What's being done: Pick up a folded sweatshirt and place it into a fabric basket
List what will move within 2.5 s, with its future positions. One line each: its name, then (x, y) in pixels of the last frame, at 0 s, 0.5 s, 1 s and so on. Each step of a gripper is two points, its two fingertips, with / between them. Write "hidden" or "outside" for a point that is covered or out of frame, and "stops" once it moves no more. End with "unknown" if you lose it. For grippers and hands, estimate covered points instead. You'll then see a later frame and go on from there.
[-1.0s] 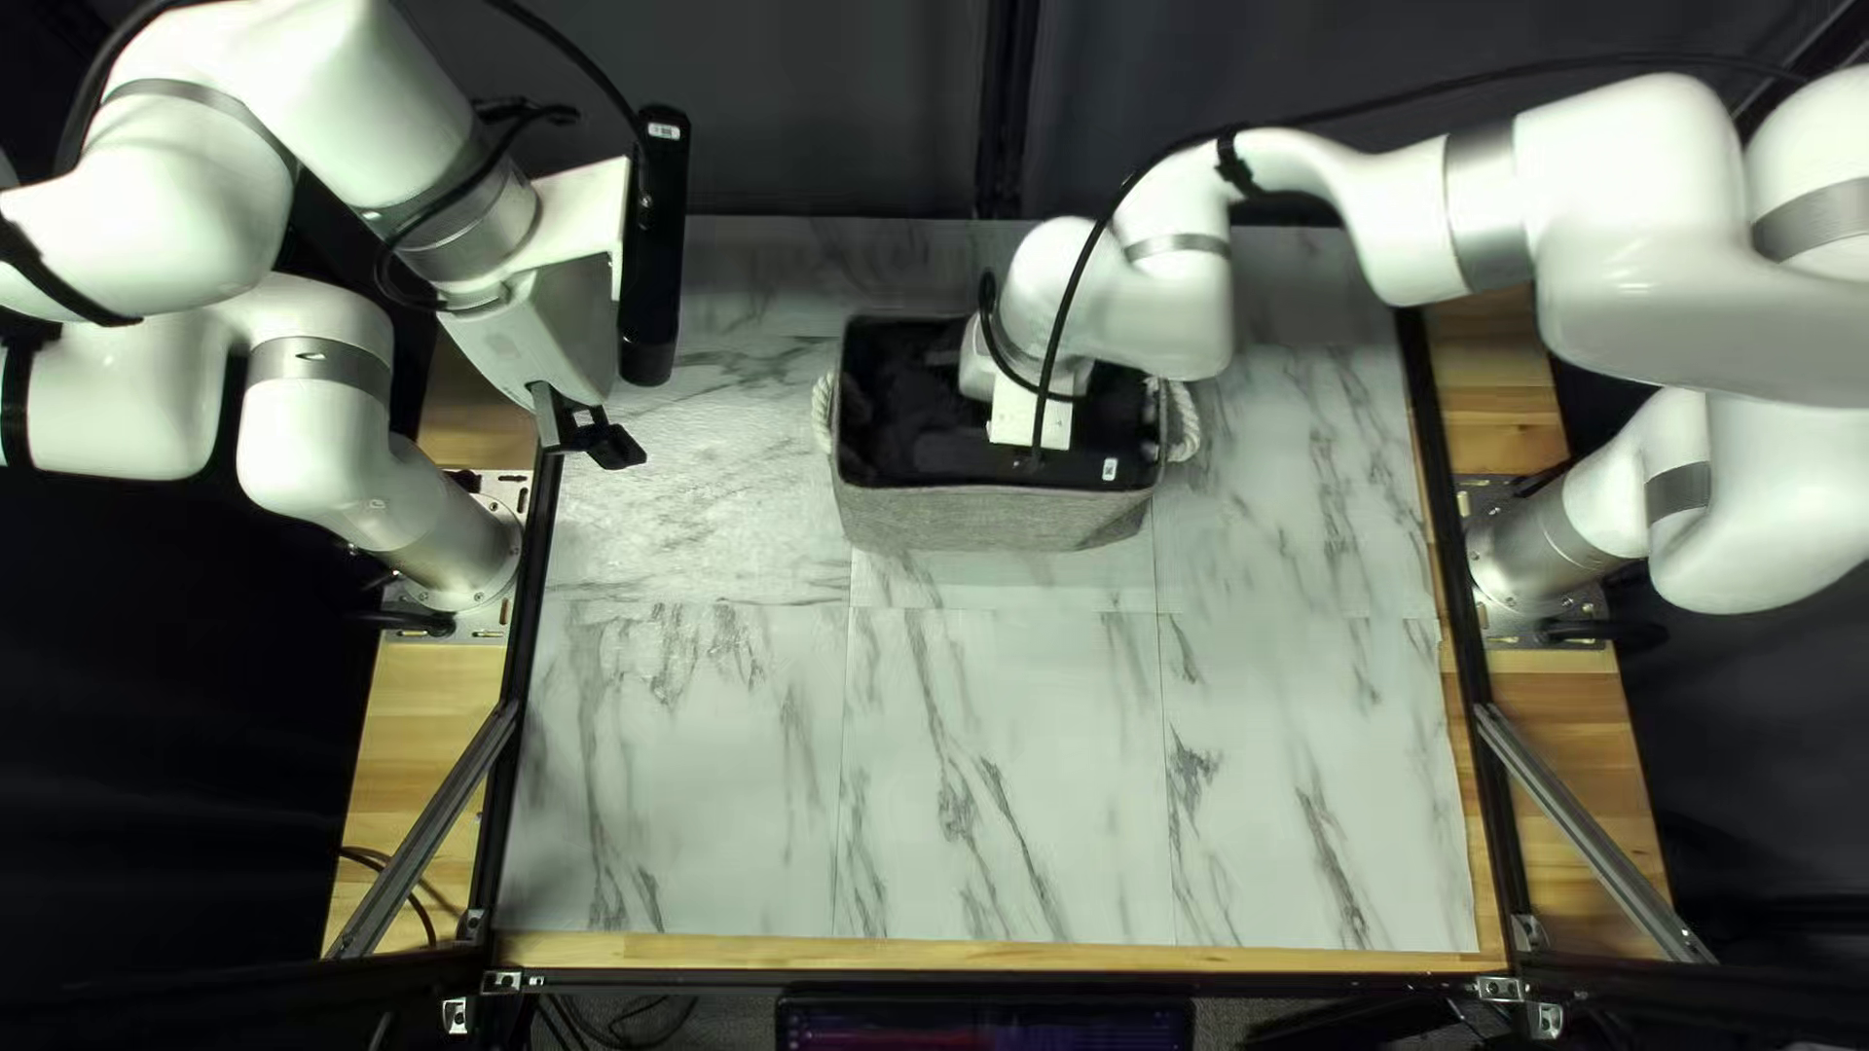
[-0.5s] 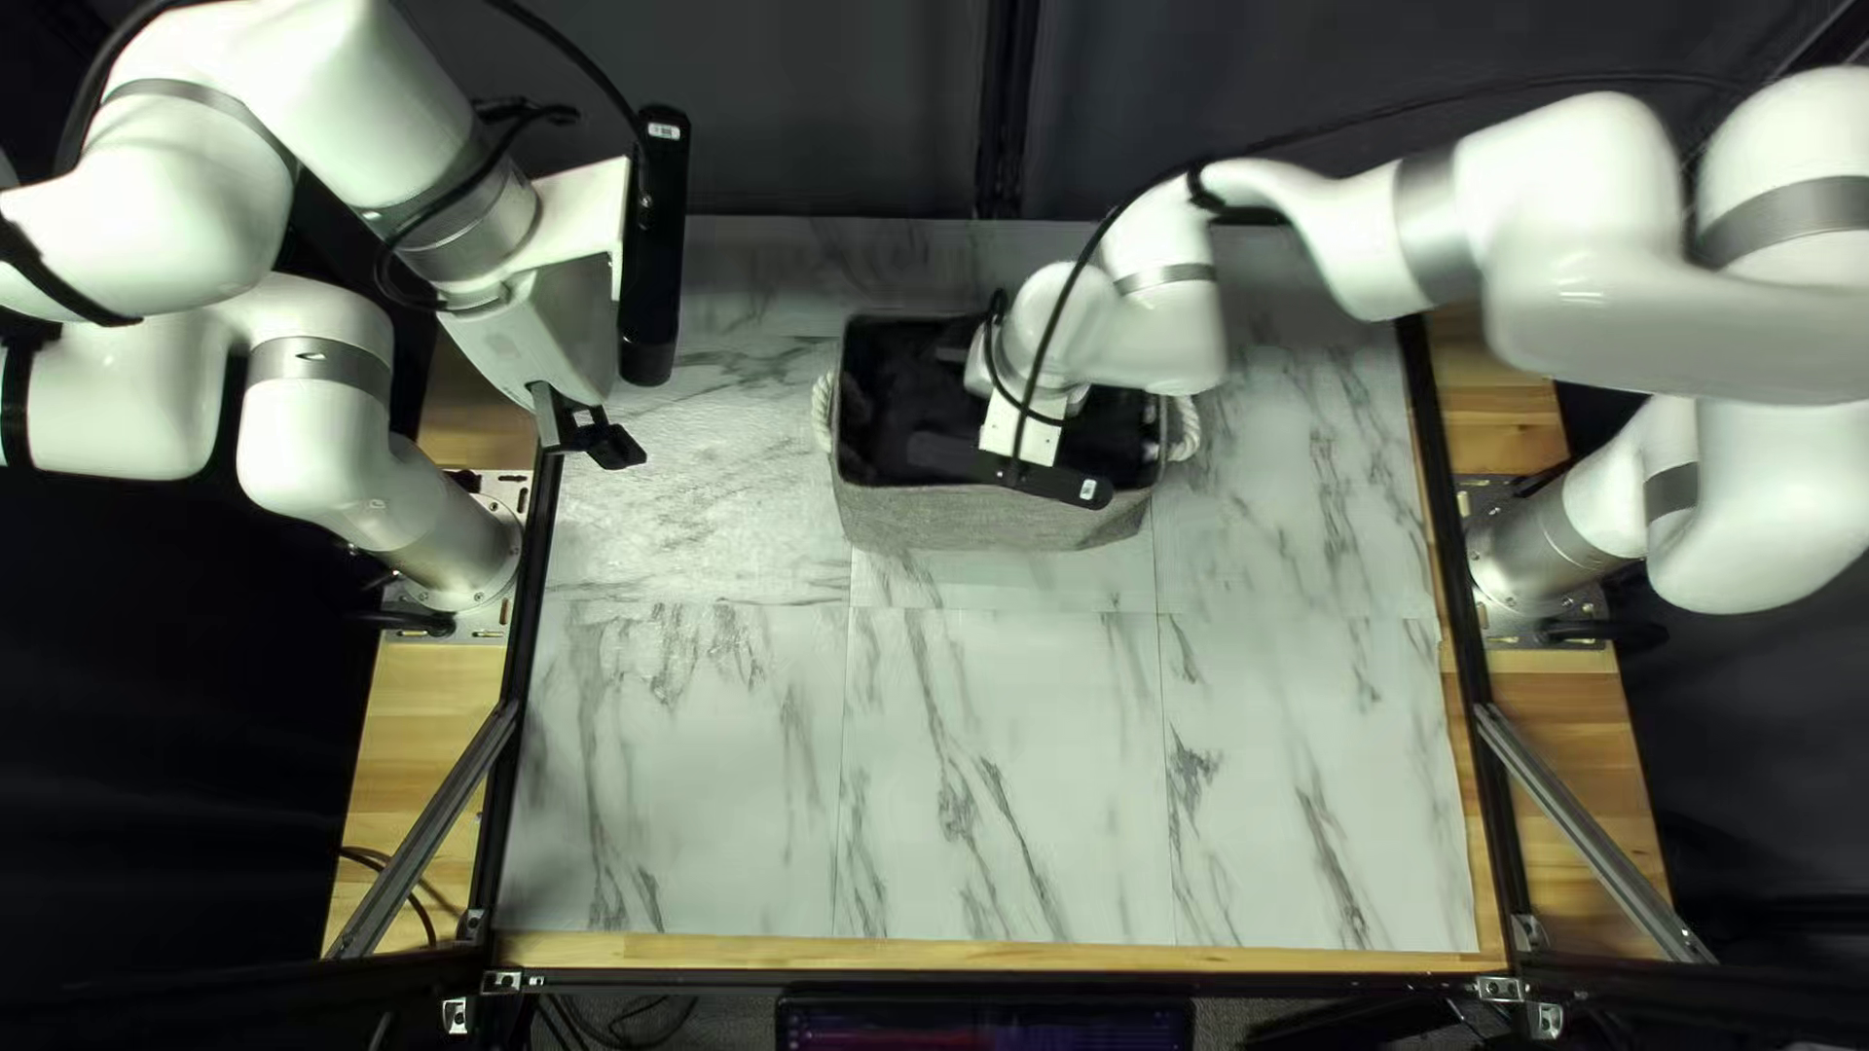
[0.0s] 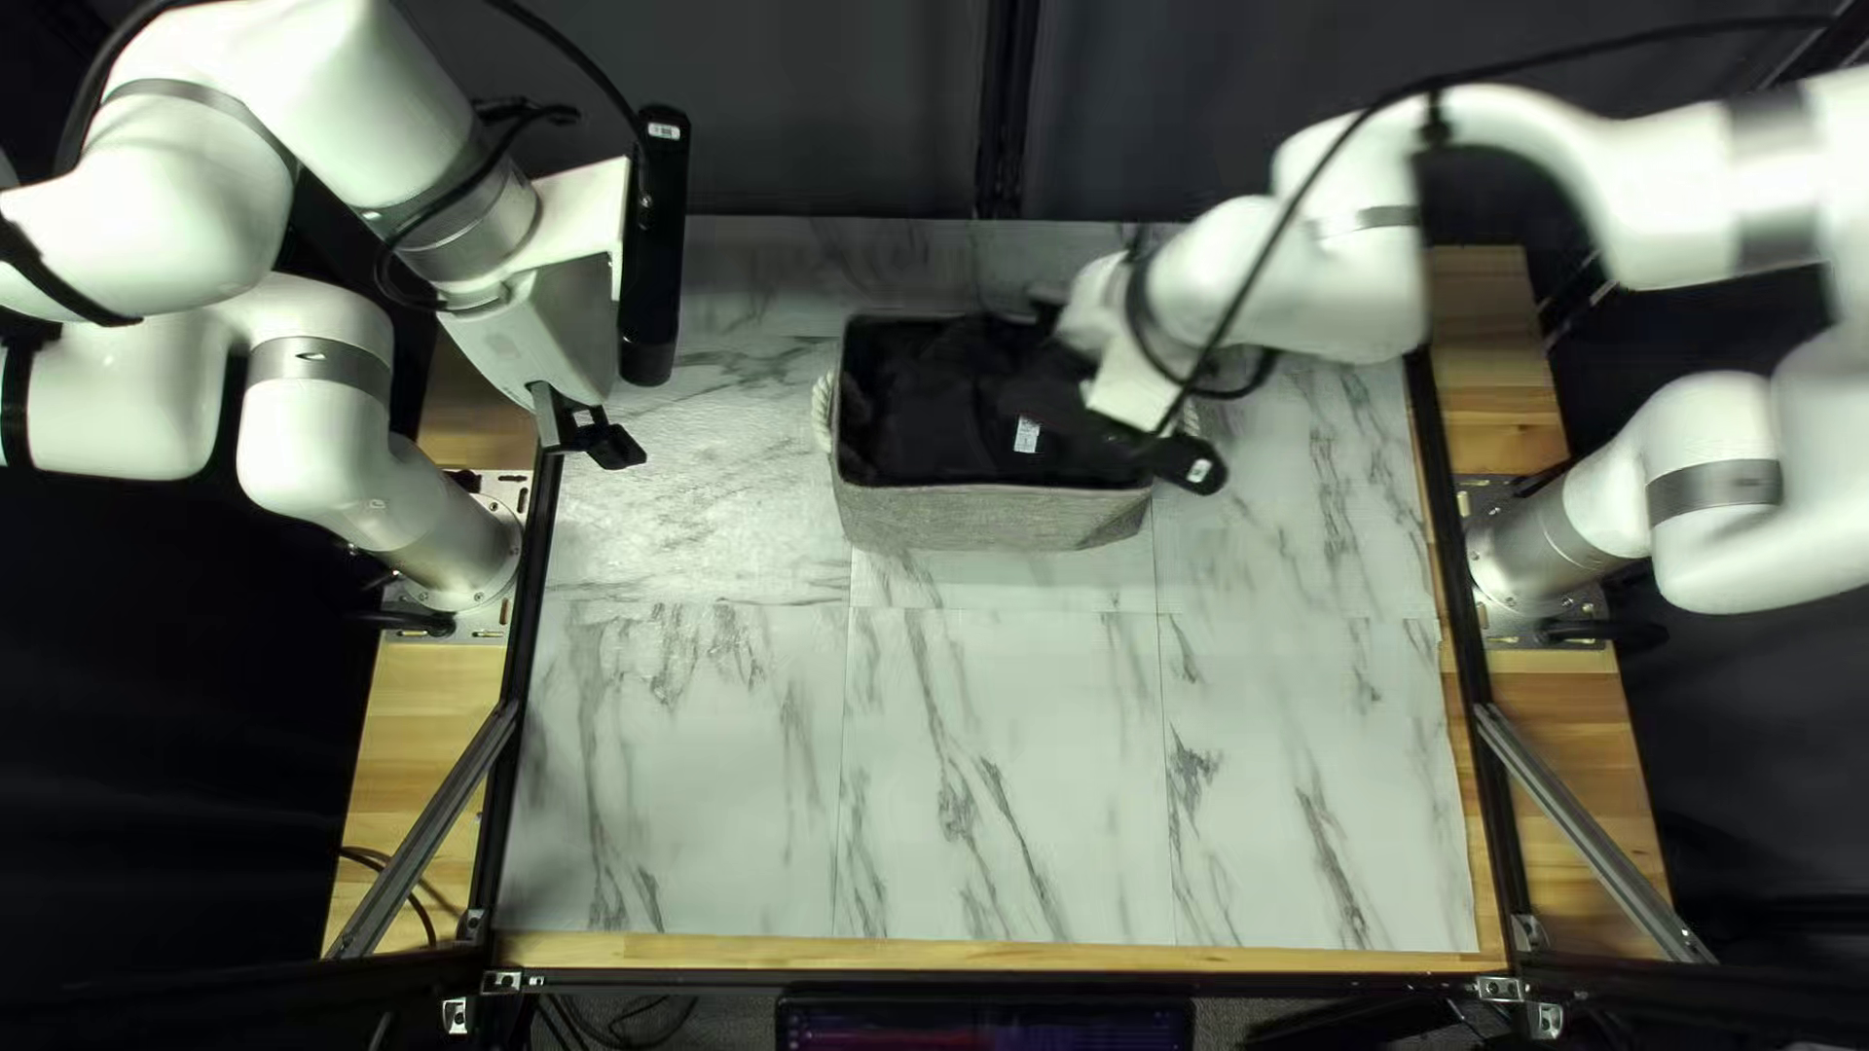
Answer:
right gripper: (1002, 318)/(1066, 374) (1154, 239)/(1201, 328) (1251, 164)/(1284, 276) stops

